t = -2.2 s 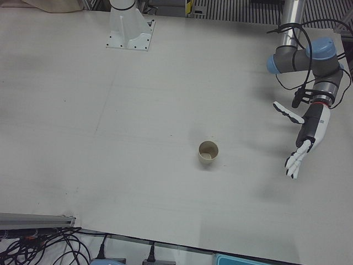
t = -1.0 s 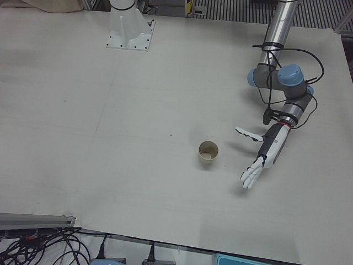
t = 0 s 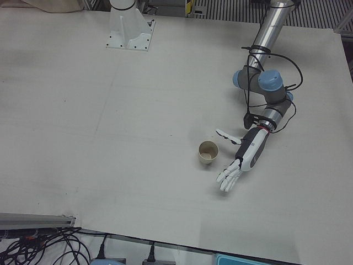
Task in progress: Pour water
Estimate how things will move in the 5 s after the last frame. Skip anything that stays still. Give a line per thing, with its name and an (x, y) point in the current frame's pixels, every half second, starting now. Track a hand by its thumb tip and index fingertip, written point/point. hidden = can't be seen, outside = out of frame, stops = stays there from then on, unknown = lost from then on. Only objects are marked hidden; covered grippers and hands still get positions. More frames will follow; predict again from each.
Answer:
beige cup: (208, 152) (208, 152) (208, 152) (207, 151) (205, 150) (201, 146) (196, 143) (191, 138) (184, 129) (178, 122) (178, 122)
white five-fingered robot hand: (217, 130)/(217, 181) (210, 135)/(209, 179) (206, 137)/(204, 179) (203, 136)/(200, 171) (198, 134)/(195, 155) (192, 133)/(190, 151) (186, 132)/(186, 147) (180, 129)/(180, 142) (172, 120)/(172, 134) (166, 114)/(166, 127) (166, 114)/(166, 127)

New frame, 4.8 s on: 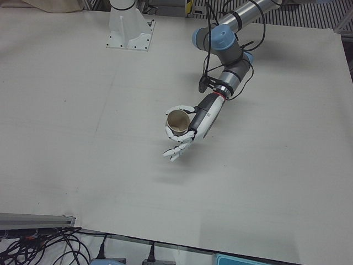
beige cup: (178, 122) (179, 122) (179, 123) (175, 122) (162, 119) (150, 116) (123, 111) (88, 106) (56, 98) (30, 89) (13, 82)
white five-fingered robot hand: (166, 114)/(166, 127) (166, 114)/(166, 127) (167, 115)/(167, 128) (164, 114)/(163, 127) (152, 110)/(150, 123) (140, 106)/(137, 120) (114, 102)/(110, 114) (80, 96)/(74, 107) (48, 89)/(40, 99) (23, 80)/(14, 89) (7, 73)/(1, 82)

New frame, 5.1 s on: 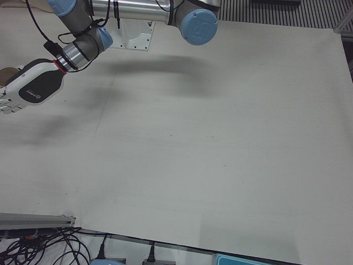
beige cup: (12, 81) (3, 75) hidden hidden hidden (56, 76) (77, 85) (113, 99) (148, 114) (182, 126) (215, 138)
white five-fingered robot hand: (6, 72)/(0, 81) (1, 65)/(0, 74) (0, 61)/(0, 70) (0, 57)/(0, 65) (15, 59)/(10, 66) (39, 65)/(26, 69) (69, 76)/(55, 80) (105, 90)/(94, 96) (140, 104)/(132, 112) (173, 117)/(168, 125) (206, 129)/(204, 138)

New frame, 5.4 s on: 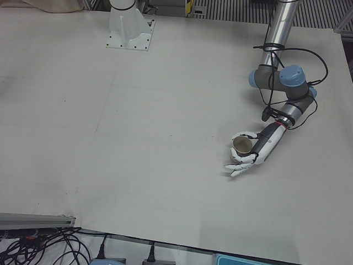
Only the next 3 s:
white five-fingered robot hand: (232, 139)/(232, 149) (232, 139)/(230, 152) (237, 138)/(233, 155) (265, 133)/(256, 162) (293, 129)/(278, 168) (298, 112)/(292, 168) (296, 99)/(298, 166)

